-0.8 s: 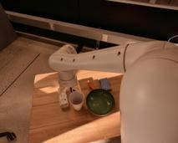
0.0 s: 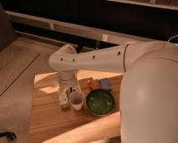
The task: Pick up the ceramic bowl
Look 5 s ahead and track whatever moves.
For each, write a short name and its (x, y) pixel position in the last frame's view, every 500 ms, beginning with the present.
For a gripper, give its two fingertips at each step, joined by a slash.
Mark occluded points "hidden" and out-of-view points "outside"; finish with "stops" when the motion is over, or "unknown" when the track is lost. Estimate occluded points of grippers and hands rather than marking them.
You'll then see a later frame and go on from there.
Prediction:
robot's right gripper: (61, 94)/(79, 92) (61, 94)/(79, 93) (61, 94)/(79, 93) (69, 82)/(85, 77) (73, 77)/(89, 72) (82, 78)/(98, 75) (90, 87)/(105, 91) (85, 85)/(100, 87) (79, 90)/(94, 92) (80, 90)/(94, 92) (82, 92)/(96, 94)

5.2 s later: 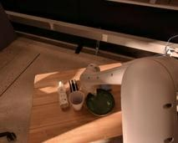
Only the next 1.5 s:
green ceramic bowl: (100, 102) (100, 102) (101, 100) (103, 97)
robot's right gripper: (80, 92)/(94, 94) (84, 96)/(93, 97) (88, 93)/(89, 93) (89, 93)/(90, 94)

